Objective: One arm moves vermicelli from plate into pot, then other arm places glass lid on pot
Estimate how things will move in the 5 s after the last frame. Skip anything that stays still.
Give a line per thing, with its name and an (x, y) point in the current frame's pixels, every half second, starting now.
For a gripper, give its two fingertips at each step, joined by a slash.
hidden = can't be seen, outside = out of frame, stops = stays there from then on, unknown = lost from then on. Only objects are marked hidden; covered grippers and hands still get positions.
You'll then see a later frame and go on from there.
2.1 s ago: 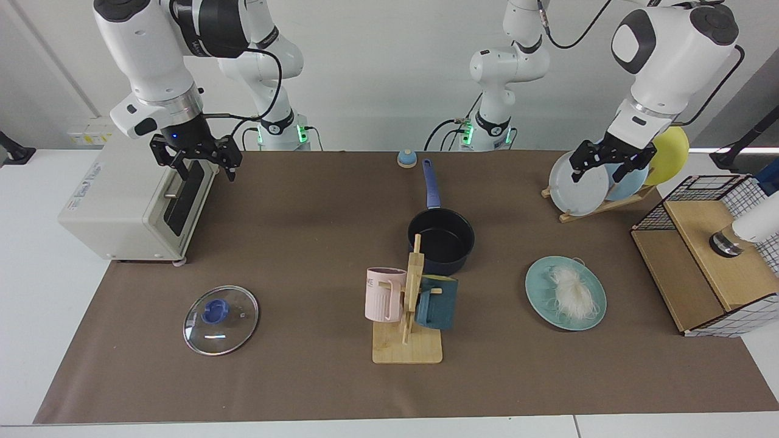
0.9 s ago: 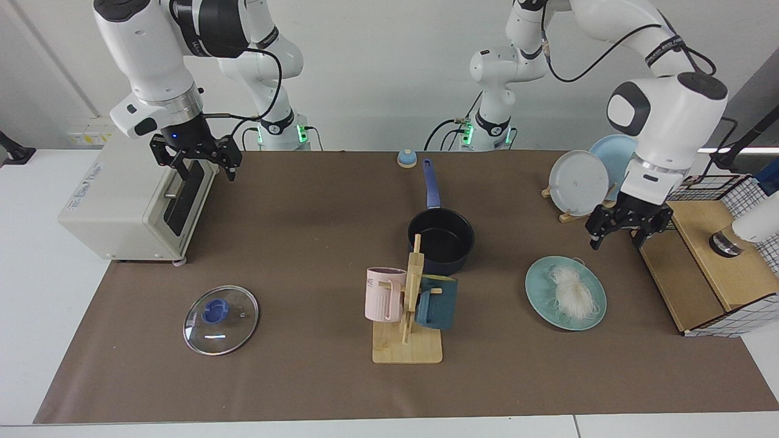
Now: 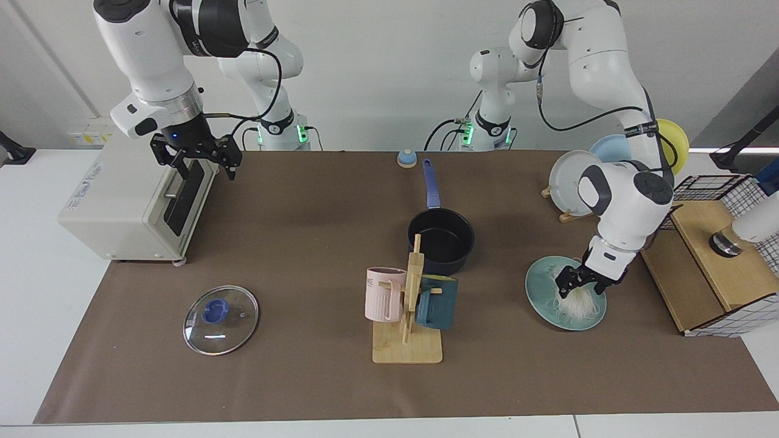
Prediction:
white vermicelli bundle: (573, 296) (574, 298) (583, 289) (560, 256) (496, 231) (458, 237) (444, 243) stops
glass lid with blue knob: (220, 320) (220, 320) (220, 320) (220, 320) (220, 320) (220, 320) (220, 318) (224, 308) (233, 291) (301, 236) (395, 195)
robot's left gripper: (563, 297)/(595, 293) (555, 298)/(586, 295) (568, 301)/(584, 300) (564, 242)/(580, 241) (476, 222)/(491, 222) (447, 228)/(461, 228) (430, 244)/(443, 243) (449, 241)/(480, 238) (522, 192)/(557, 189) (594, 176)/(627, 173) (594, 177)/(632, 175)
robot's right gripper: (190, 178)/(233, 179) (184, 185)/(228, 186) (193, 279)/(235, 279) (194, 309)/(234, 309) (195, 319)/(233, 318) (201, 319)/(236, 318) (200, 316)/(232, 315) (205, 316)/(229, 313) (215, 289)/(242, 287) (287, 227)/(314, 227) (384, 187)/(408, 188)

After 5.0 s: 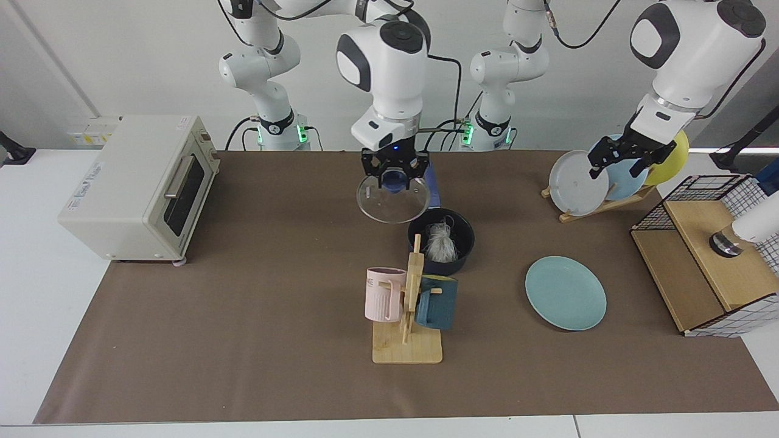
glass lid with blue knob: (393, 195) (436, 222) (443, 235) stops
robot's left gripper: (593, 177)/(631, 175) (588, 181)/(628, 180) (592, 181)/(630, 180) (578, 181)/(618, 182) stops
robot's right gripper: (381, 187)/(406, 188) (428, 217)/(450, 220) (434, 225)/(456, 227) stops

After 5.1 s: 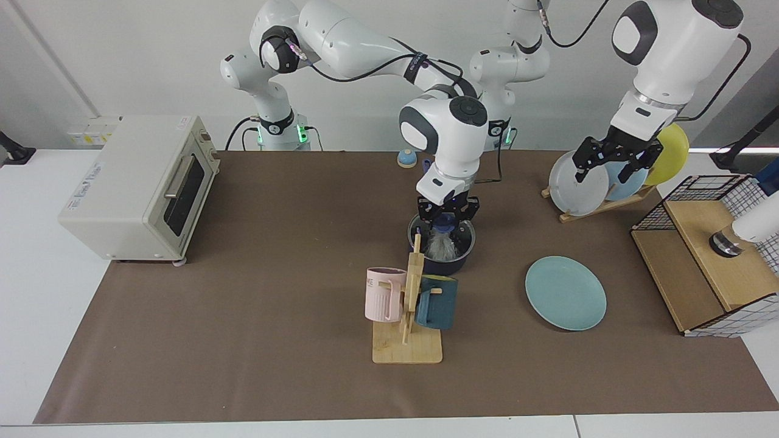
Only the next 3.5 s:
robot's right gripper: (432, 229)/(454, 229) (425, 224)/(460, 224) (353, 201)/(394, 204) (269, 174)/(310, 177) (211, 184)/(251, 188) (204, 188)/(244, 192) stops

